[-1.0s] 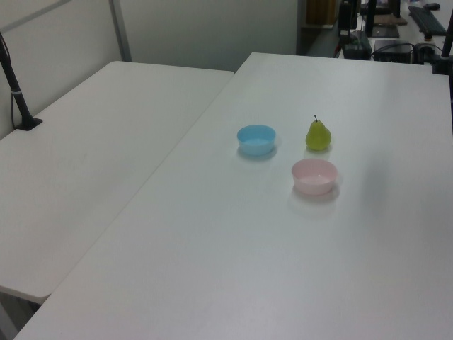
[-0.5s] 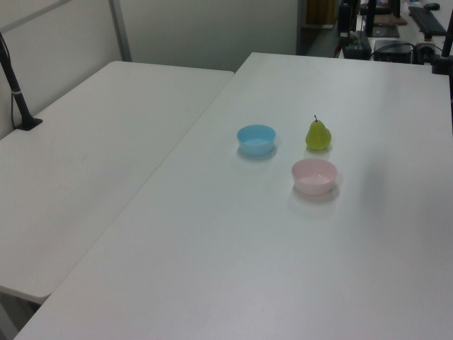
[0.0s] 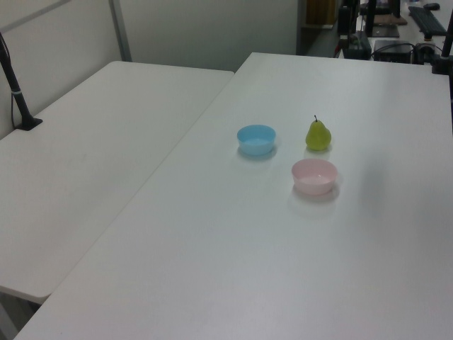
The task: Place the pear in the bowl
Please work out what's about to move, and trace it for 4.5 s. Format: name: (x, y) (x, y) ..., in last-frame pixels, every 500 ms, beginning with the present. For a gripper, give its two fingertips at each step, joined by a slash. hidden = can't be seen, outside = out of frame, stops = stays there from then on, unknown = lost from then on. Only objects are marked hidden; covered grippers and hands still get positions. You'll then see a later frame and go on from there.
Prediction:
green pear: (319, 136) (319, 136) (319, 136) (319, 136) (319, 137) (319, 125) (312, 140) (314, 161) (318, 171) (321, 173)
gripper: (351, 34)/(344, 48) (343, 61)/(339, 76) (321, 95)/(318, 110) (316, 121)/(313, 137) (318, 130)/(317, 143) (317, 119)/(316, 132) (311, 128)/(310, 143) (313, 156)/(313, 172) (314, 162)/(314, 178) (312, 152)/(311, 173)

